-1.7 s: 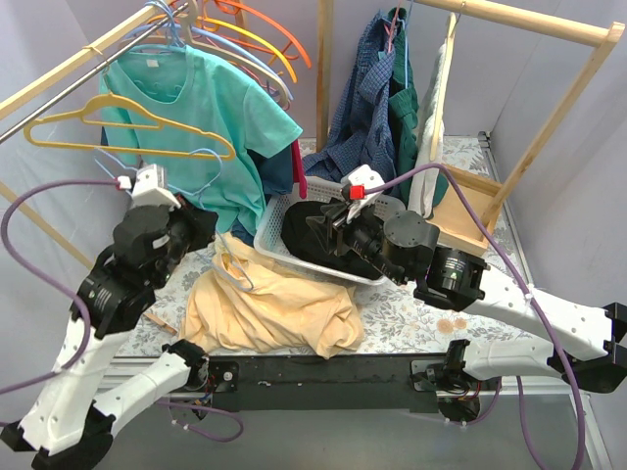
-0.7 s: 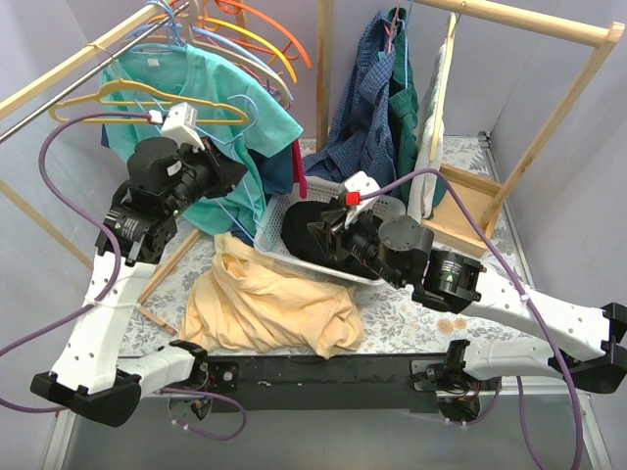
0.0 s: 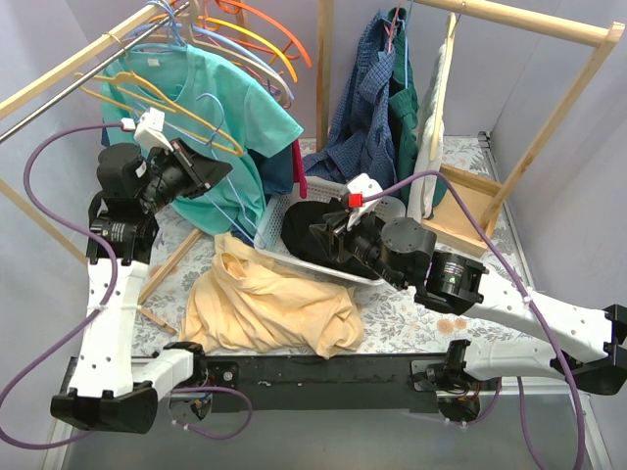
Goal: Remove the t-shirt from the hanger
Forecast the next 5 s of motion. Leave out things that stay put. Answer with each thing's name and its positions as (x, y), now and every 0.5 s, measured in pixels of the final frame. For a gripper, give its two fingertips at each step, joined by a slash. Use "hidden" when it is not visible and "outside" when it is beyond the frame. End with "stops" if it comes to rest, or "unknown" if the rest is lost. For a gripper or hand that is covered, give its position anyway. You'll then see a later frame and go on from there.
light blue wire hanger: (194, 164) (176, 169) (157, 173) (153, 152) (134, 140) (125, 133) (125, 133) (128, 137) (133, 141) (130, 132) (131, 131)
yellow plastic hanger: (154, 109) (149, 114) (145, 118) (142, 115) (143, 113) (144, 115) stops
robot's left gripper: (231, 166)/(231, 166) (208, 174)/(208, 174) (194, 174)/(194, 174) (178, 140)/(178, 140) (153, 131)/(153, 131) (147, 116)/(147, 116) (149, 119)/(149, 119) (150, 125)/(150, 125) (156, 127)/(156, 127) (150, 116)/(150, 116) (150, 117)/(150, 117)
robot's right gripper: (311, 226)/(325, 216) (311, 228)/(324, 217) (307, 231)/(319, 221) (305, 233)/(317, 223) (303, 234)/(315, 224) (301, 236)/(313, 226) (302, 241)/(314, 231) (302, 243)/(313, 233) (302, 244)/(313, 234) (300, 248)/(311, 238) (299, 249)/(310, 239)

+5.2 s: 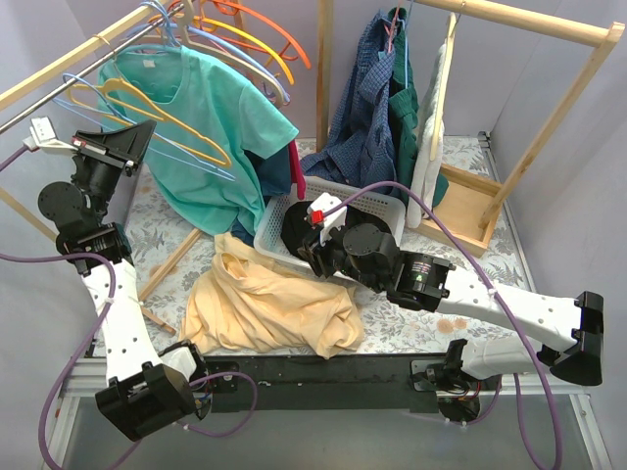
light blue wire hanger: (133, 133) (134, 139) (134, 144) (132, 148) (133, 150) (133, 152) (129, 156) (117, 146) (109, 139) (110, 128) (111, 123)
robot's left gripper: (152, 120)/(152, 120) (154, 125)/(154, 125) (155, 130)/(155, 130) (159, 138)/(159, 138) (161, 139)/(161, 139) (163, 141)/(163, 141) (170, 151)/(173, 144) (180, 154)/(182, 150) (183, 153)/(183, 153) (180, 143)/(180, 143) (180, 139)/(180, 139)
robot's right gripper: (299, 249)/(310, 239) (256, 234)/(264, 217) (233, 210)/(240, 188) (222, 190)/(225, 175) (222, 197)/(225, 182) (224, 182)/(224, 182) (224, 185)/(224, 184) (206, 172)/(206, 172) (202, 176)/(202, 176) (193, 181)/(200, 163) (213, 190)/(225, 164)

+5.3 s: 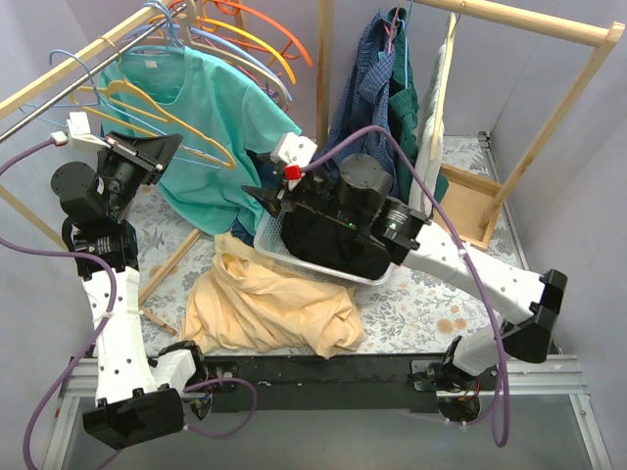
light blue wire hanger: (111, 120) (112, 132) (115, 140) (119, 142) (117, 141) (113, 142) stops
pale yellow t-shirt: (268, 305) (268, 305) (268, 305) (268, 305) (268, 305) (271, 305) (278, 306) (305, 273) (326, 225) (325, 218) (316, 226)
robot's left gripper: (179, 135)/(179, 135) (176, 134)/(176, 134) (173, 152)/(181, 138) (163, 154)/(188, 148) (182, 162)/(210, 166) (186, 163)/(215, 168) (198, 168)/(224, 178) (214, 167)/(236, 177) (276, 155)/(306, 159) (261, 176)/(295, 180) (251, 182)/(285, 187)
robot's right gripper: (243, 185)/(259, 155) (277, 195)/(296, 166) (289, 204)/(309, 177) (285, 268)/(299, 246) (261, 317)/(276, 287) (253, 326)/(266, 303) (278, 305)/(278, 304) (320, 230)/(321, 230) (342, 162)/(343, 161) (316, 165)/(317, 164) (310, 215)/(311, 214)

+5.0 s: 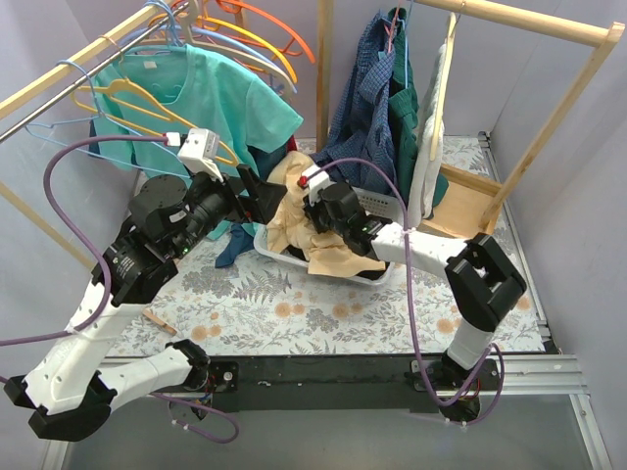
pale yellow t-shirt: (315, 226) (319, 231) (322, 234) (330, 243) (344, 255) (342, 254) (339, 252) (334, 247) stops
white laundry basket: (329, 231) (329, 231) (329, 231) (337, 238) (351, 250) (351, 250) (350, 249) (345, 244) stops
robot's left gripper: (251, 182)/(284, 187) (250, 184)/(285, 189) (249, 184)/(283, 189) (259, 211)/(293, 214) (258, 218)/(292, 221) (248, 214)/(284, 216) (250, 196)/(287, 198) (240, 150)/(282, 148) (230, 143)/(273, 139) (212, 199)/(252, 198) (204, 237)/(243, 238)
robot's right gripper: (310, 211)/(311, 210) (307, 227)/(325, 216) (274, 166)/(294, 155) (308, 221)/(323, 213) (307, 215)/(327, 205) (350, 230)/(366, 223) (358, 281)/(367, 277) (347, 265)/(368, 256) (326, 198)/(350, 179) (275, 138)/(293, 113) (254, 111)/(272, 84)

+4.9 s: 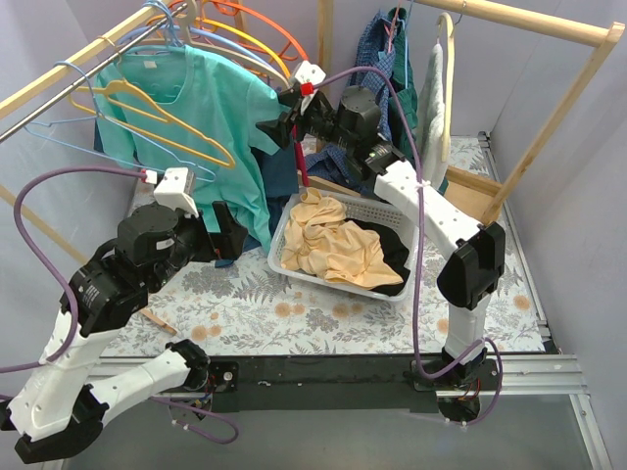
light blue wire hanger: (112, 141) (112, 141) (106, 146) (109, 148) (111, 149) (116, 149) (122, 149) (125, 152) (126, 157) (131, 156) (131, 154)
yellow plastic hanger: (148, 120) (148, 120) (144, 123) (149, 127) (147, 129) (150, 127) (155, 126) (156, 126) (155, 130) (149, 142) (149, 145)
teal t-shirt: (199, 131) (198, 133) (195, 136) (199, 145) (194, 148) (189, 148) (185, 149) (184, 153) (182, 159) (175, 167) (171, 171)
dark blue t-shirt: (235, 157) (235, 157) (232, 159) (228, 169) (222, 175) (218, 176) (214, 178) (215, 180) (217, 182) (210, 188) (204, 194)
red t-shirt: (265, 142) (265, 142) (262, 145) (252, 160) (244, 172) (239, 176) (235, 179) (238, 180) (242, 181) (234, 189) (225, 195)
robot's left gripper: (208, 229)/(246, 230) (200, 241)/(239, 241) (196, 243)/(234, 243) (193, 247)/(231, 246) (191, 249)/(229, 248) (189, 252)/(227, 250) (186, 256)/(224, 254) stops
robot's right gripper: (256, 121)/(273, 95) (254, 107)/(269, 82) (246, 109)/(250, 103) (229, 139)/(233, 132) (222, 156)/(231, 137) (202, 140)/(213, 116) (202, 135)/(210, 119) (212, 117)/(215, 112) (214, 134)/(217, 129) (187, 174)/(199, 145) (218, 135)/(234, 106)

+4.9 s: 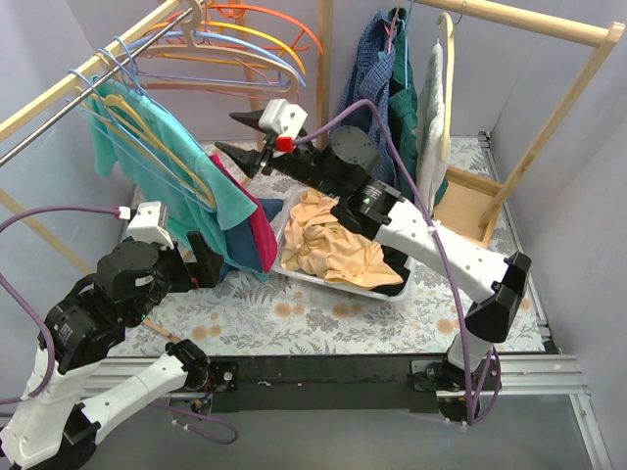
light blue wire hanger: (137, 152) (113, 161) (131, 156) (103, 162) (116, 148) (112, 148) (107, 149) stops
yellow plastic hanger: (150, 145) (145, 146) (147, 147) (134, 153) (133, 145) (126, 142) (119, 139) (116, 133) stops
teal t-shirt: (171, 171) (170, 171) (170, 171) (163, 176) (161, 177) (160, 180) stops
dark blue t-shirt: (204, 194) (203, 194) (203, 194) (192, 196) (189, 194) (187, 194) (184, 195) stops
red t-shirt: (225, 195) (223, 197) (223, 197) (208, 198) (207, 198) (202, 195) (198, 192) (194, 191) stops
robot's left gripper: (184, 258)/(222, 256) (184, 258)/(223, 255) (184, 258)/(223, 255) (175, 255)/(214, 250) (141, 230)/(180, 213) (142, 209)/(180, 187) (128, 235)/(161, 212) (121, 246)/(153, 222) (120, 247)/(153, 223) (116, 250)/(149, 225) (115, 251)/(148, 226)
robot's right gripper: (215, 144)/(230, 115) (204, 139)/(219, 113) (198, 155)/(209, 129) (179, 185)/(192, 158) (184, 213)/(196, 186) (184, 219)/(195, 193) (191, 220)/(203, 193) (183, 185)/(196, 160) (175, 186)/(187, 167) (177, 185)/(190, 167) (176, 207)/(189, 188)

